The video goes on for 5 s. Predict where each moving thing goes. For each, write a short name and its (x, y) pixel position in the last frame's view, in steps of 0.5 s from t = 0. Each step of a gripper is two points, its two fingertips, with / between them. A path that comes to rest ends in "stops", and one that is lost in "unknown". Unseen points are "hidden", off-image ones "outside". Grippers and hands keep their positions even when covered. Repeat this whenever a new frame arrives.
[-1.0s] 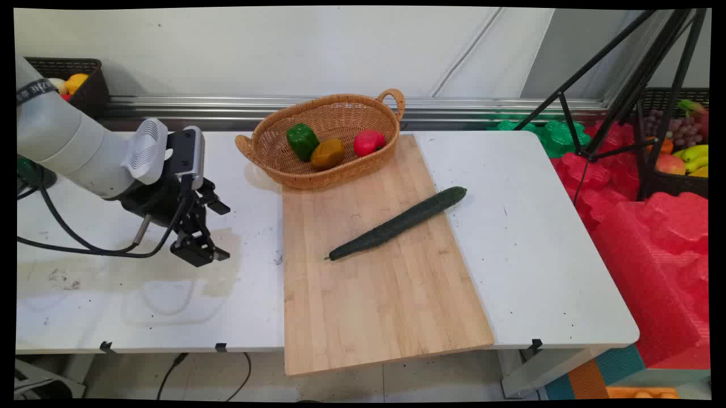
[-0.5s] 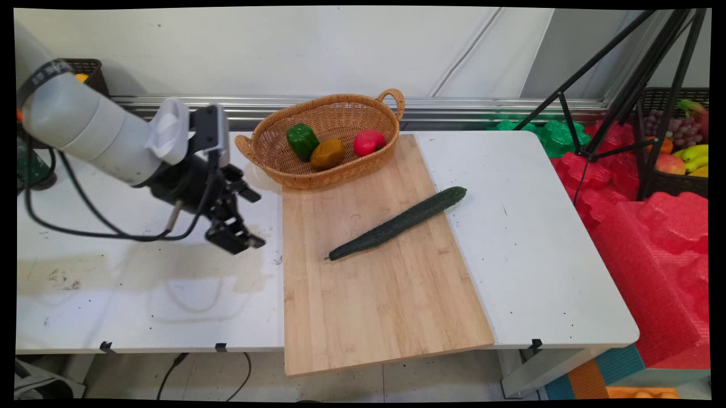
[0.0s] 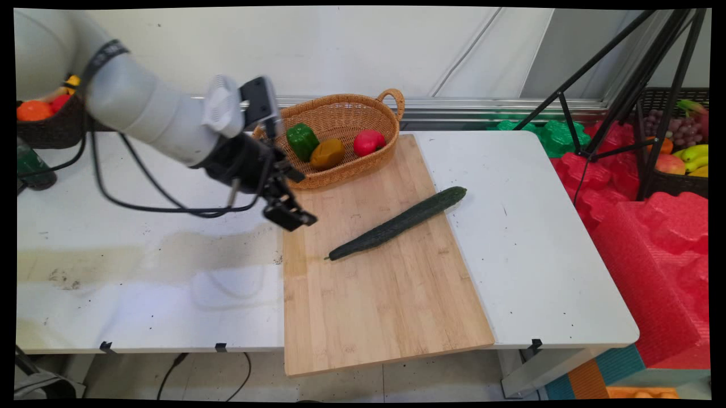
long green cucumber: (398, 224) (398, 224) (398, 224) (398, 224) (398, 224) (401, 225) (396, 192) (372, 136) (342, 93) (318, 82) (308, 89)
black robot gripper: (315, 220)/(304, 178) (360, 214)/(343, 175) (386, 221)/(369, 185) (394, 233)/(379, 199) (399, 246)/(385, 213) (391, 241)/(385, 224) (386, 208)/(380, 193) (361, 153)/(356, 138) (329, 110)/(326, 94) (303, 96)/(304, 81) (290, 100)/(294, 84)

